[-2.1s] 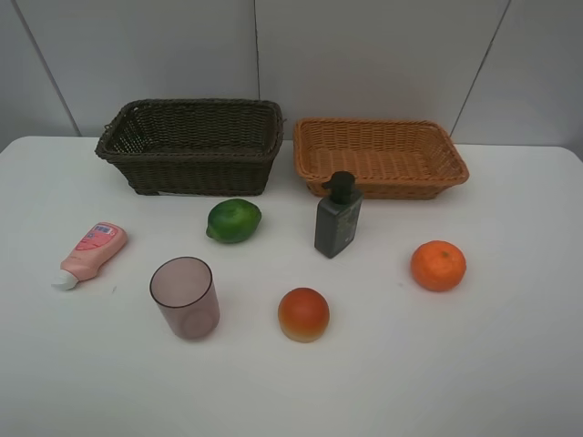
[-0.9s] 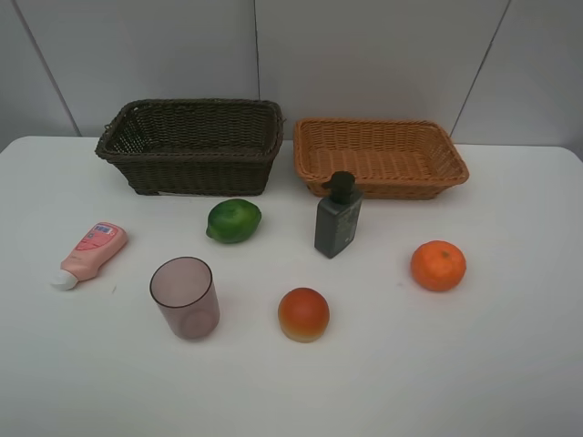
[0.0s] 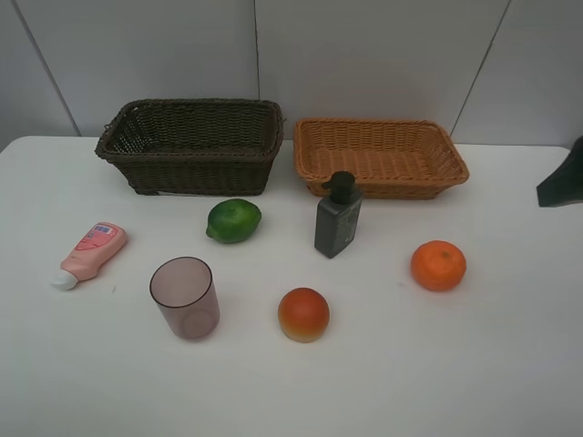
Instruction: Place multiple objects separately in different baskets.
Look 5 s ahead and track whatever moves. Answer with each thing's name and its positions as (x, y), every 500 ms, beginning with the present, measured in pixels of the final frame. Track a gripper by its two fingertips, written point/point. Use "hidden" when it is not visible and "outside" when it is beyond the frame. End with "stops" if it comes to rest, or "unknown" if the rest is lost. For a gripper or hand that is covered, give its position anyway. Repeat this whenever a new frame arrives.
orange tangerine: (438, 266) (438, 266) (438, 266) (438, 266) (438, 266) (438, 266) (438, 266) (441, 256) (449, 201) (436, 118) (410, 120)
right gripper: (540, 203)/(581, 208) (432, 236)/(498, 240) (415, 239)/(485, 249) (406, 253)/(474, 262) (405, 270)/(471, 278) (406, 275)/(464, 281) (406, 279)/(459, 283) (409, 270)/(463, 273) (416, 218)/(472, 215) (406, 134)/(458, 126) (384, 133)/(430, 126)

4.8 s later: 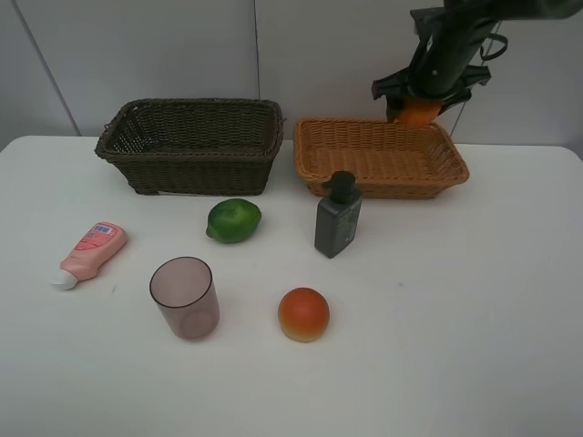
orange tangerine: (418, 107) (399, 138) (379, 152) stops
dark pump bottle: (338, 216) (338, 216) (338, 216) (338, 216) (338, 216) (338, 216) (338, 216) (338, 219) (339, 220) (339, 201) (289, 130)
right gripper: (390, 122)/(438, 114) (374, 149)/(418, 144) (373, 150)/(428, 144) (362, 139)/(428, 143) (332, 152)/(402, 162) (312, 170)/(384, 185) (310, 189)/(377, 207) (321, 207)/(361, 217) (328, 211)/(355, 215) (326, 192)/(355, 195) (274, 116)/(303, 119)

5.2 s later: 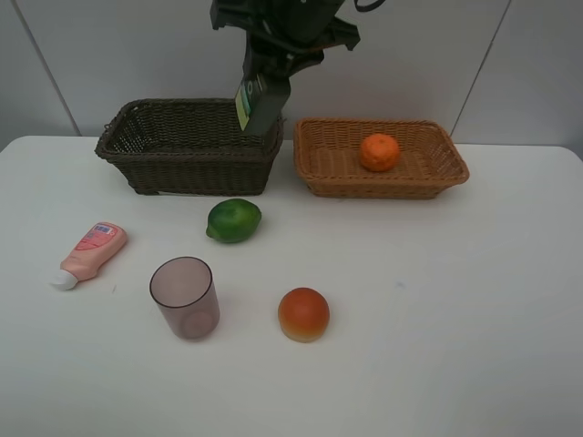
dark pump bottle: (264, 96) (222, 69) (207, 106) (209, 120) (214, 138) (219, 150) (223, 151) stops
right gripper: (248, 80)/(277, 84) (209, 57)/(235, 65) (194, 100)/(217, 112) (196, 114)/(220, 128) (195, 118)/(225, 139) (206, 119)/(248, 134) (226, 116)/(281, 113) (264, 194)/(311, 179) (304, 288)/(340, 260) (302, 312)/(320, 283) (298, 331)/(311, 296)

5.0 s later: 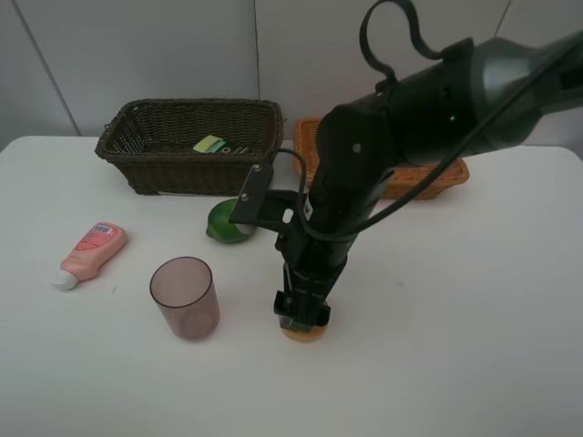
red-yellow peach: (303, 314) (303, 314) (303, 314) (303, 314) (303, 314) (303, 313) (306, 280) (337, 178) (385, 126) (405, 127) (409, 151)
right gripper: (299, 330)/(312, 296) (294, 338)/(309, 302) (300, 354)/(310, 310) (301, 353)/(309, 310) (302, 351)/(308, 310) (302, 350)/(308, 308) (283, 302)/(322, 276) (315, 192)/(360, 167) (362, 131)/(409, 122) (385, 129)/(428, 127) (385, 150)/(431, 150)

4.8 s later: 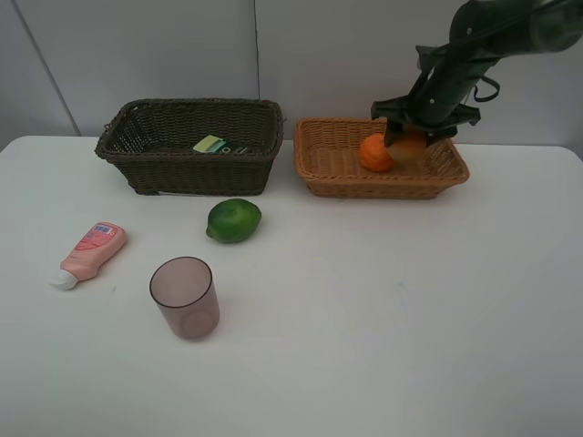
red-yellow peach: (406, 144) (412, 161) (406, 167) stops
right gripper: (387, 146)/(428, 145) (382, 156)/(436, 159) (401, 134)/(466, 137) (451, 101)/(532, 105) outside outside outside outside outside outside outside

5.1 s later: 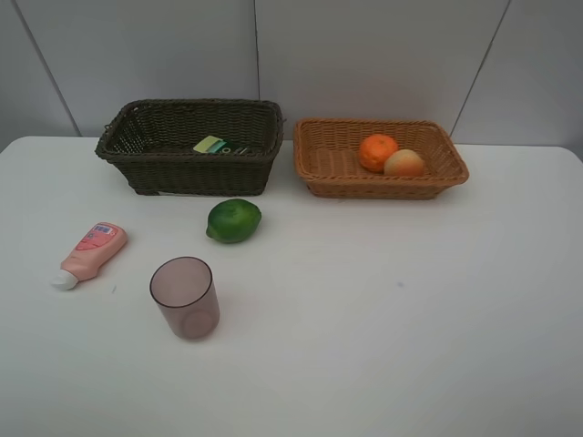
pink bottle with white cap: (91, 254) (91, 254) (91, 254) (91, 254) (91, 254) (91, 254) (91, 254) (91, 256) (90, 250) (94, 192) (123, 105)
left gripper: outside outside outside (0, 157)/(39, 168) (33, 203)/(88, 215) (69, 237)/(121, 248) (76, 244)/(128, 255) (81, 245)/(122, 254) (80, 238)/(122, 247) (81, 182)/(125, 188) (107, 95)/(143, 95)

